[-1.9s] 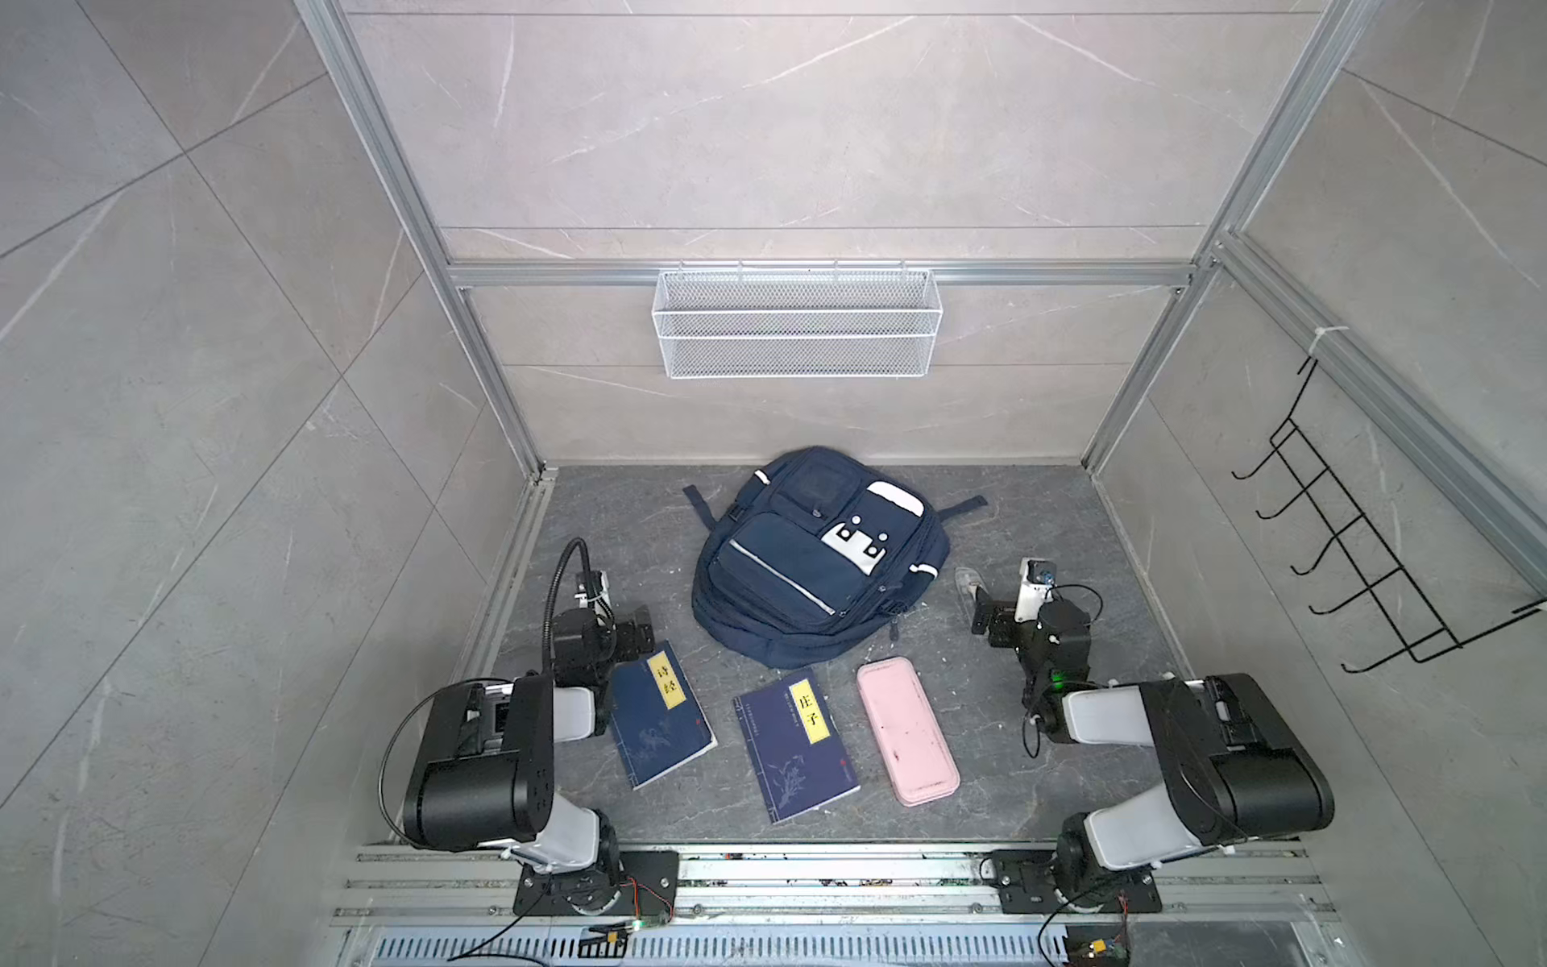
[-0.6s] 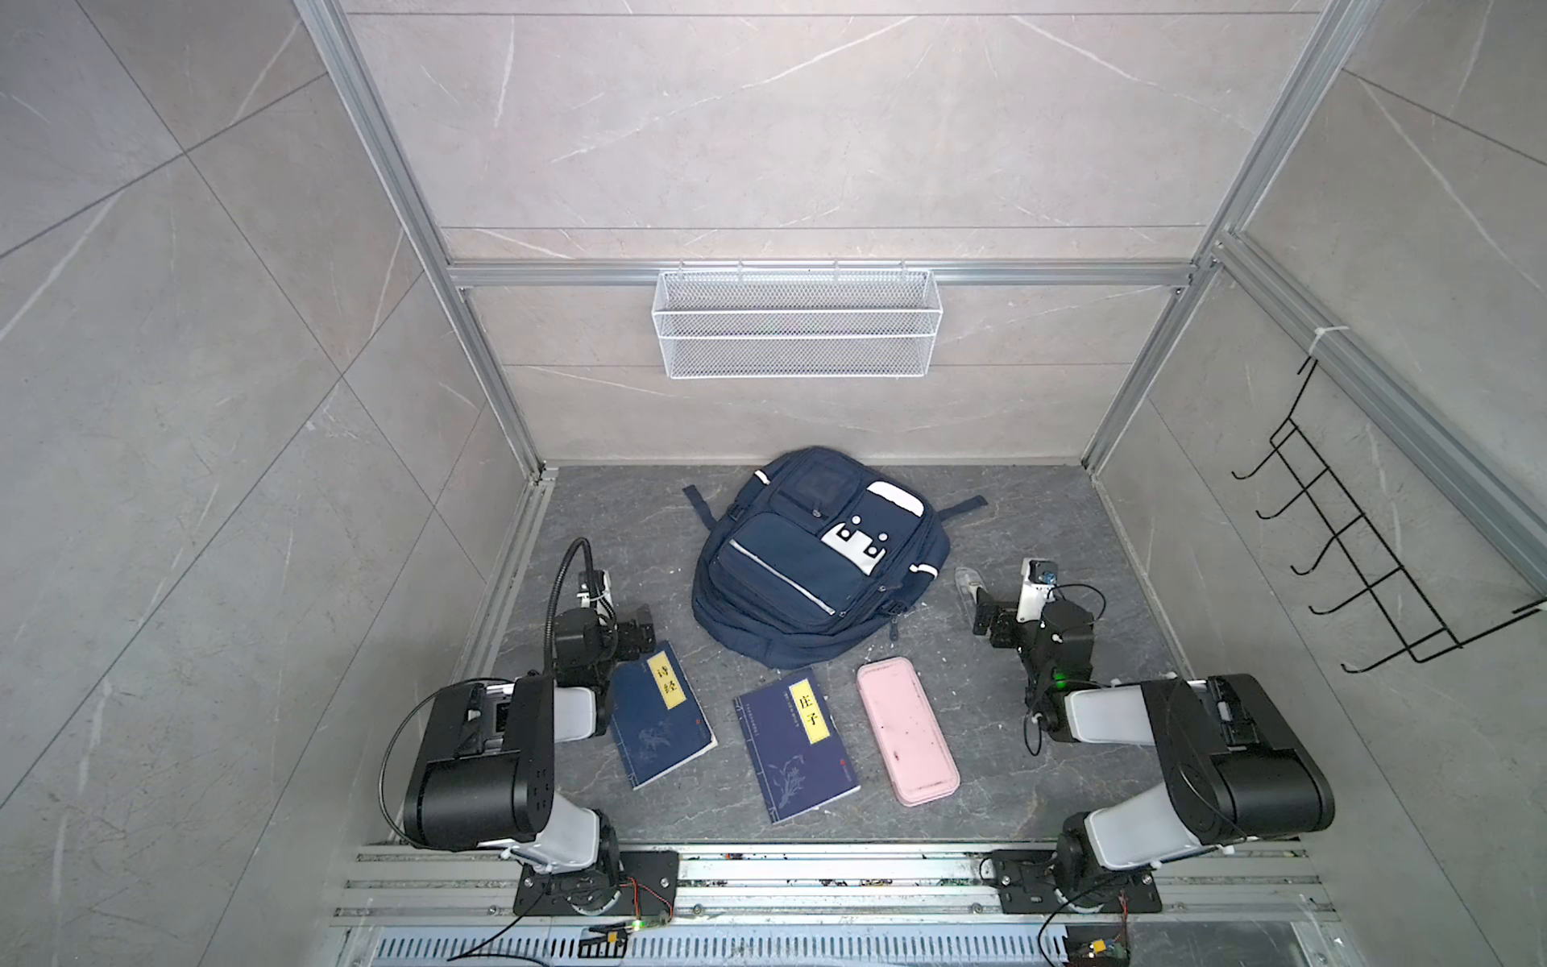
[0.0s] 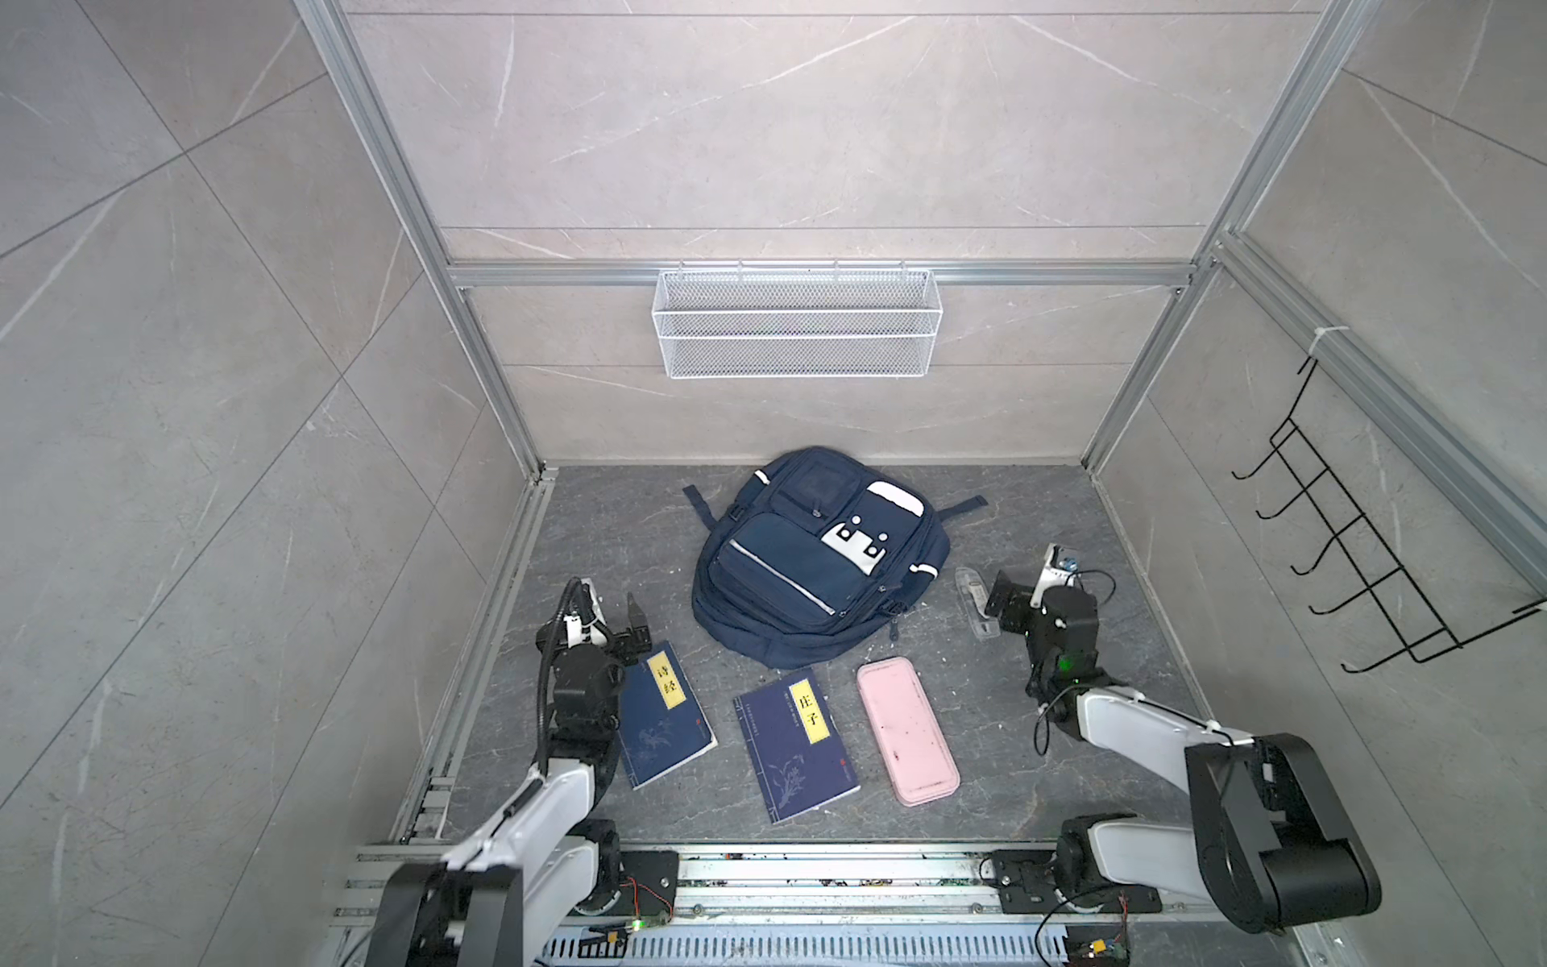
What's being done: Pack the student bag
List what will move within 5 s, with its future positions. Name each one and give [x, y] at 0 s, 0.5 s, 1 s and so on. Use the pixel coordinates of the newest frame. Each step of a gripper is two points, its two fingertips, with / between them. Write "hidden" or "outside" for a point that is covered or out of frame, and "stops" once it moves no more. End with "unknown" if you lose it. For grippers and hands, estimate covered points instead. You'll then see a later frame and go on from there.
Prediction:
left gripper: [571, 600]/[633, 597] [628, 538]/[670, 558] [699, 525]/[719, 554] [726, 571]/[725, 600] [755, 586]/[748, 613] [777, 593]/[770, 614] [783, 591]/[776, 607] [785, 585]/[780, 599] [788, 580]/[783, 590] [788, 568]/[783, 576] [788, 550]/[783, 557]
right gripper: [1001, 573]/[1051, 563] [992, 556]/[1026, 536] [949, 561]/[968, 537] [900, 622]/[911, 599] [890, 644]/[900, 619] [893, 640]/[903, 615] [892, 637]/[901, 614] [890, 635]/[898, 614] [887, 633]/[894, 614] [883, 633]/[888, 618] [876, 630]/[881, 619]

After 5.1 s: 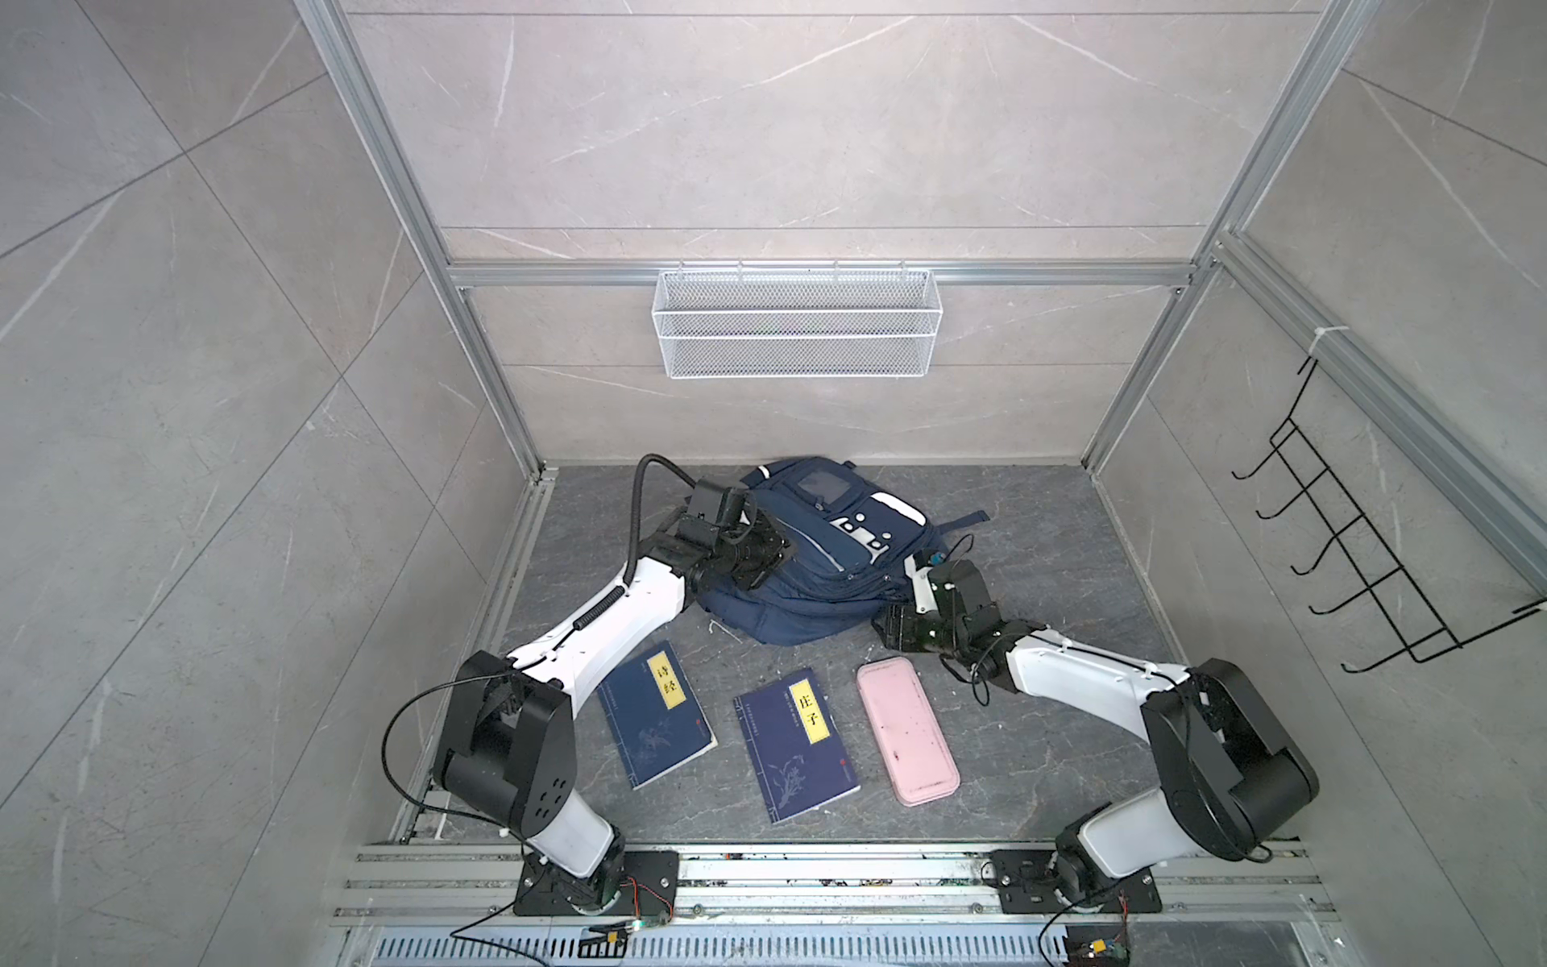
navy blue backpack: [815, 549] [805, 544] [799, 544] [796, 544] [797, 544] [815, 548] [801, 546] [778, 542] [763, 539] [772, 537] [788, 542]
left gripper: [788, 546]/[783, 554] [783, 529]/[778, 537] [775, 523]/[770, 531] [772, 522]/[767, 529] [773, 522]/[768, 529] [775, 543]/[771, 551] [767, 561]/[762, 568] [755, 576]/[750, 583] [748, 585]/[743, 592] [755, 571]/[750, 578] [736, 564]/[731, 573]
right gripper: [875, 629]/[880, 619] [865, 621]/[870, 614] [863, 613]/[868, 606] [865, 612]/[870, 604] [869, 625]/[874, 618] [824, 642]/[829, 635] [806, 640]/[810, 633] [798, 633]/[802, 626] [792, 632]/[794, 624] [787, 635]/[789, 628] [832, 620]/[835, 613]

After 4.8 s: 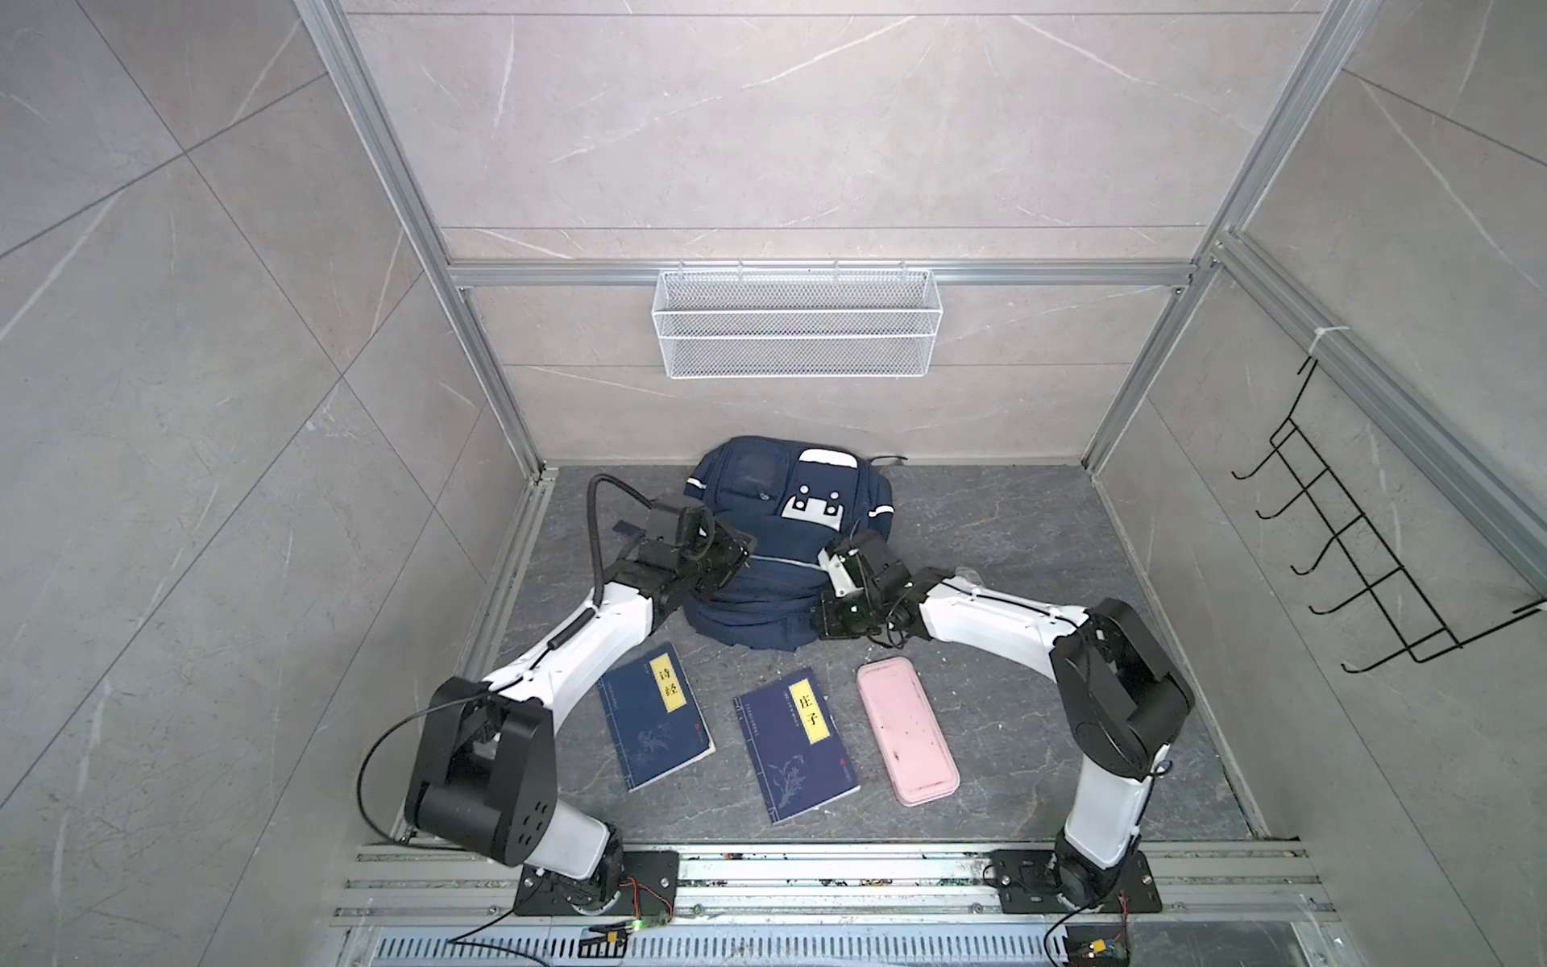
left gripper: [749, 554]/[745, 561] [715, 580]/[711, 592] [721, 582]/[716, 592] [728, 583]/[723, 592] [728, 580]/[723, 590] [728, 582]/[723, 592] [707, 596]/[702, 605] [724, 603]/[719, 613] [751, 600]/[746, 610] [748, 586]/[743, 595] [733, 566]/[729, 576]
right gripper: [812, 621]/[815, 614] [863, 619]/[865, 612] [862, 622]/[864, 614] [858, 624]/[861, 616] [839, 641]/[841, 633] [774, 643]/[777, 635] [755, 641]/[757, 634] [789, 617]/[792, 610] [796, 622]/[798, 615] [795, 640]/[798, 633] [816, 647]/[818, 640]

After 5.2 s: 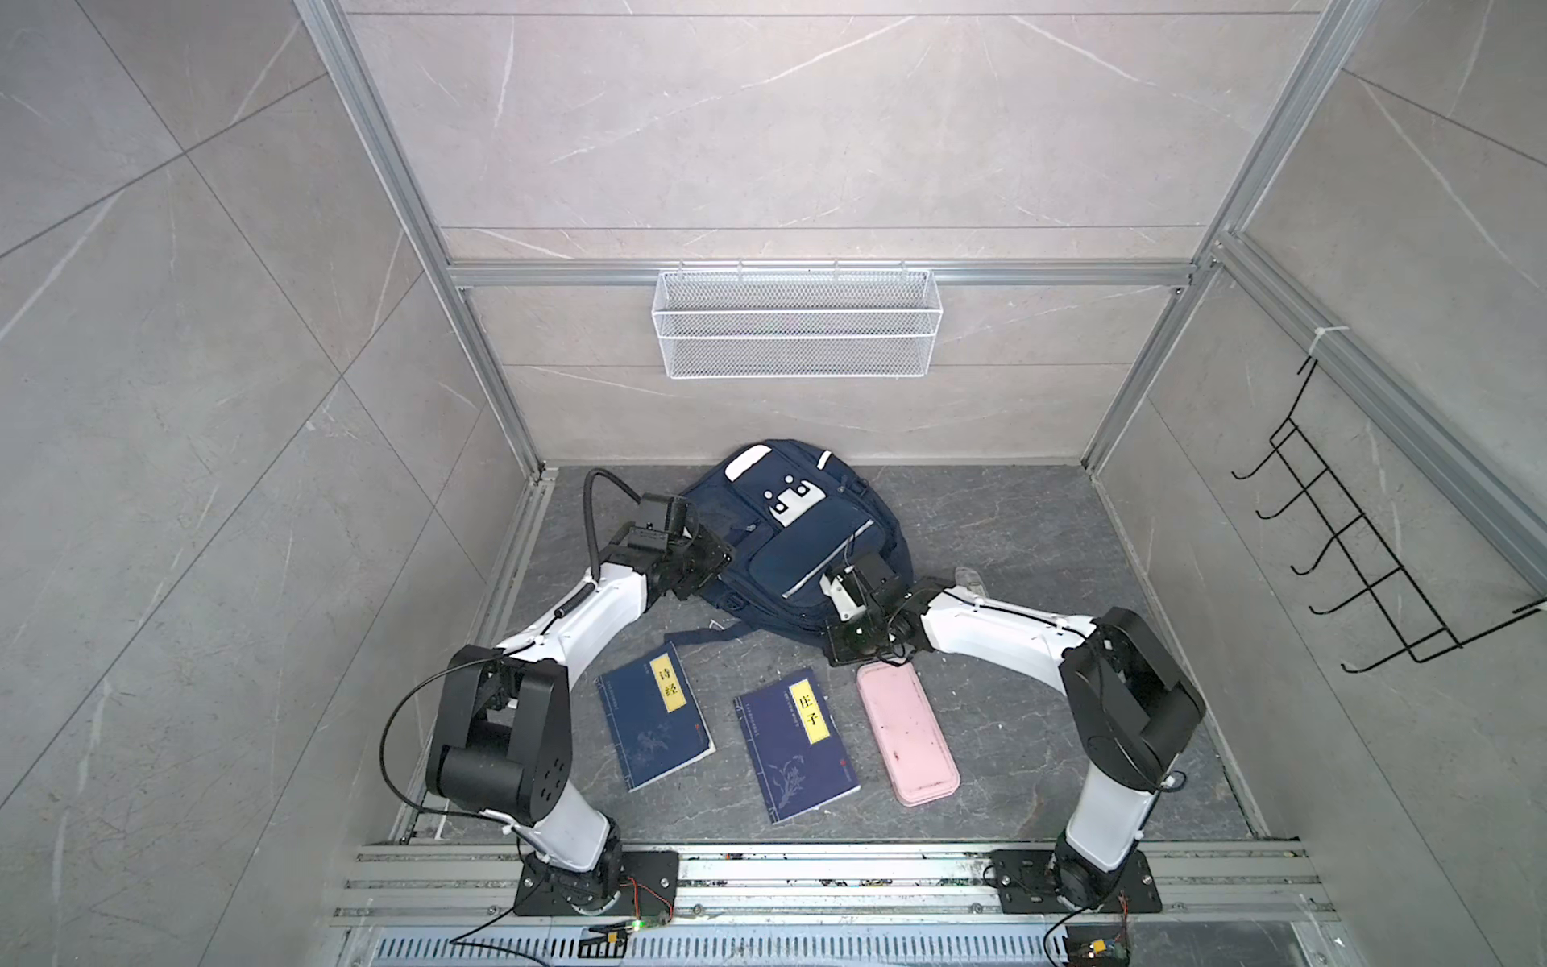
navy blue backpack: [793, 539] [799, 539] [800, 539] [800, 539] [800, 539] [800, 539] [798, 542] [800, 554] [776, 556] [749, 532] [760, 535]
left gripper: [728, 558]/[723, 568] [730, 576]/[723, 587] [732, 573]/[724, 587] [732, 573]/[726, 585] [733, 576]/[728, 585] [734, 577]/[730, 585] [731, 576]/[726, 583] [725, 578]/[720, 585] [696, 597]/[691, 604] [720, 602]/[715, 609] [723, 597]/[719, 604]
right gripper: [824, 650]/[827, 643] [839, 646]/[842, 639] [835, 647]/[837, 640] [830, 648]/[833, 641] [829, 648]/[832, 641] [828, 648]/[830, 641] [809, 651]/[811, 643] [745, 653]/[747, 645] [735, 645]/[737, 638] [786, 609]/[788, 602] [763, 623]/[766, 616]

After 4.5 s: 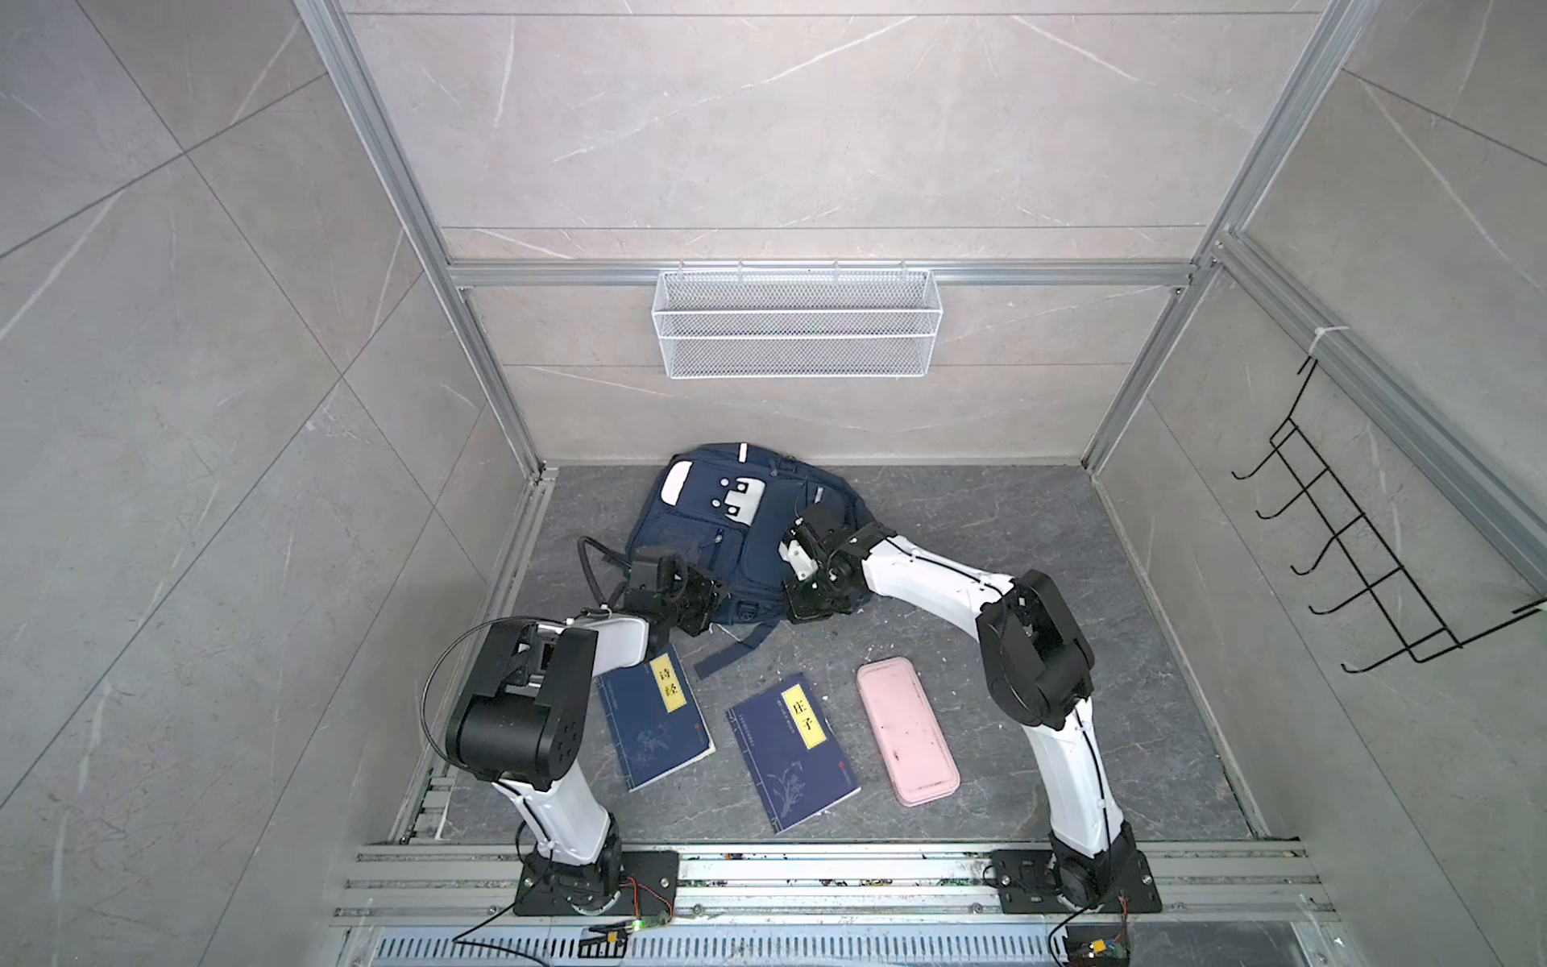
left gripper: [720, 602]/[715, 609] [723, 597]/[719, 604] [726, 592]/[722, 599] [728, 587]/[723, 595] [720, 587]/[712, 603] [722, 610]/[710, 632] [731, 724]/[719, 744] [752, 757]/[741, 776] [764, 758]/[754, 777] stops
right gripper: [786, 609]/[788, 602] [763, 623]/[766, 616] [741, 637]/[744, 630] [783, 658]/[783, 643] [848, 692]/[843, 670] [841, 698]/[834, 674] [815, 717]/[810, 697] [827, 725]/[821, 704] stops

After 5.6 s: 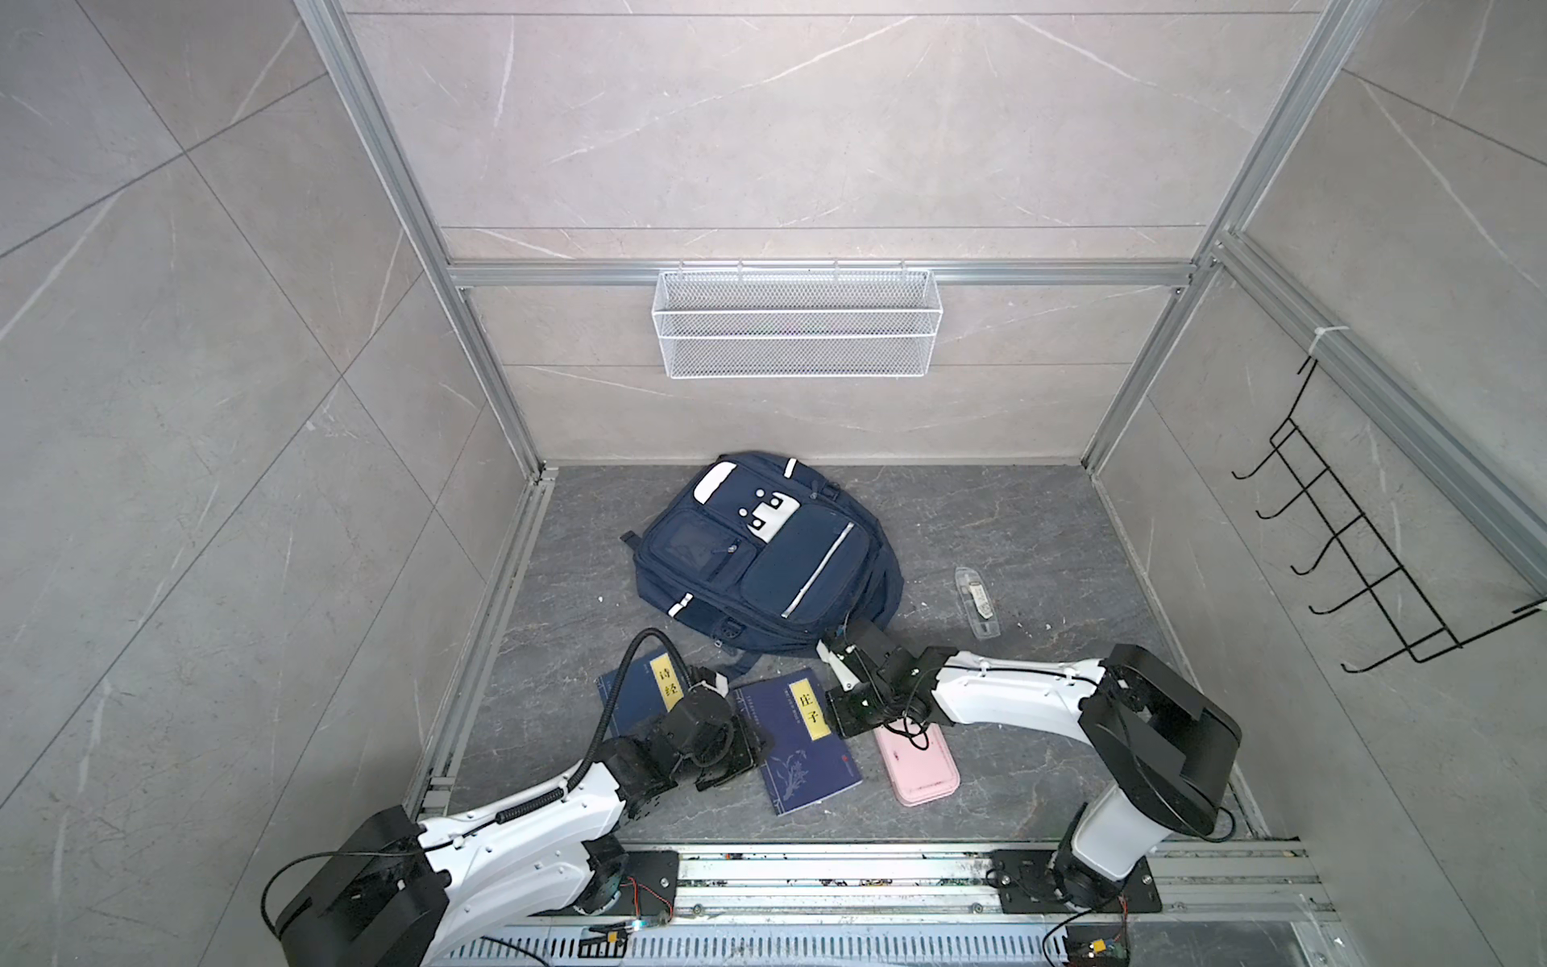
purple notebook with yellow label: [798, 740] [797, 735] [795, 735] [790, 724] [788, 703] [812, 701] [824, 693] [834, 678] [844, 663] [882, 649] [902, 644]
left gripper: [759, 745]/[757, 759] [768, 734]/[766, 746] [771, 733]/[769, 744] [766, 722]/[764, 732] [766, 699]/[764, 708] [794, 690]/[791, 697] [800, 682]/[797, 690] [784, 672]/[782, 685] [769, 662]/[767, 680] [785, 621]/[778, 643] [830, 593]/[815, 621]
right gripper: [834, 723]/[827, 703] [829, 724]/[822, 704] [820, 728]/[816, 708] [814, 723]/[811, 703] [821, 696]/[818, 679] [830, 679]/[828, 669] [834, 677]/[832, 670] [848, 668]/[846, 661] [863, 659]/[860, 652] [898, 655]/[896, 645] [919, 655]/[917, 645]

